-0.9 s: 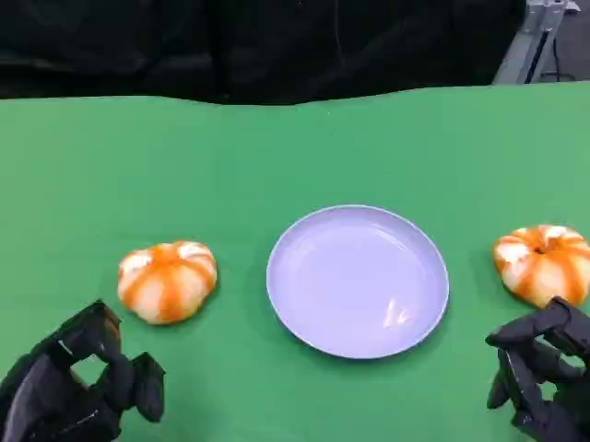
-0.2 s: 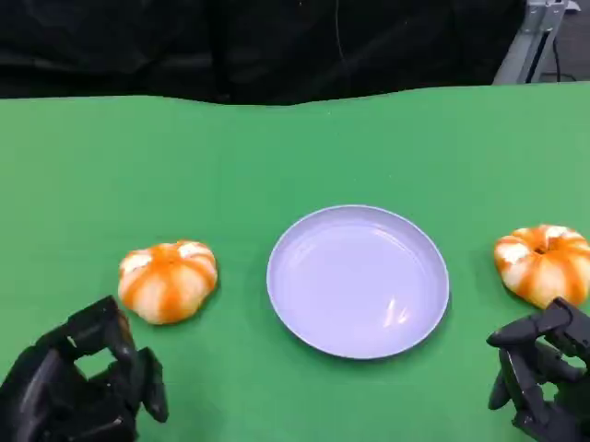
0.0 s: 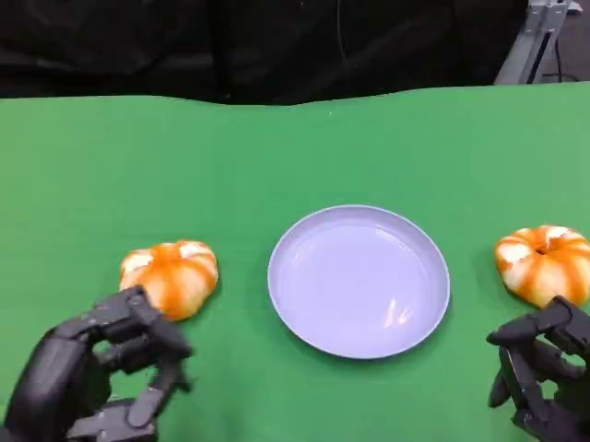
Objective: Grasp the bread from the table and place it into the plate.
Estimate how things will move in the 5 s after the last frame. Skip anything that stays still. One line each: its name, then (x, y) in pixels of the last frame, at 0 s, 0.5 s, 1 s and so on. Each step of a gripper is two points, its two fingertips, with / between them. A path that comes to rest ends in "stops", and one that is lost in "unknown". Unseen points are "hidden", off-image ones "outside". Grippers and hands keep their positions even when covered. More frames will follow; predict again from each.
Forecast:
orange striped bread roll: (168, 282) (168, 282) (168, 282) (168, 282) (168, 282) (168, 282) (168, 281) (175, 263) (191, 219) (268, 188) (333, 223)
left gripper: (171, 365)/(190, 354) (209, 332)/(227, 237) (179, 332)/(210, 234) (159, 335)/(192, 250) (159, 311)/(186, 229) (168, 319)/(198, 244) (172, 313)/(198, 247) (180, 293)/(200, 234) (197, 250)/(208, 196) (268, 228)/(282, 171) (326, 265)/(350, 209)

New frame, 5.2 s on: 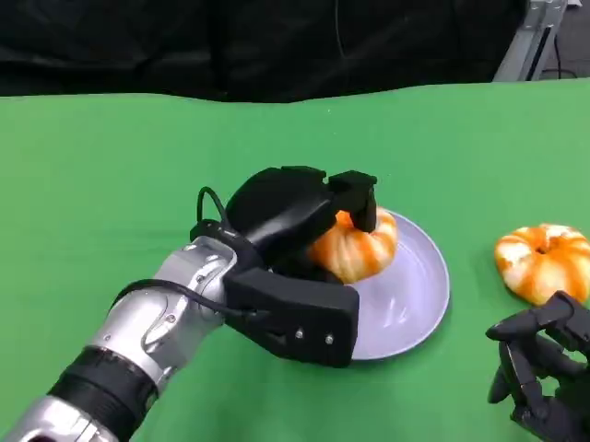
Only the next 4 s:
orange striped bread roll: (350, 242) (347, 265) (338, 297) (338, 305) stops
left gripper: (339, 283)/(367, 229) (334, 301)/(368, 249) (318, 311)/(371, 252) (293, 308)/(349, 240) (273, 302)/(308, 236) (152, 291)/(180, 288) (70, 308)/(103, 359) (81, 326)/(118, 373) (92, 343)/(133, 387)

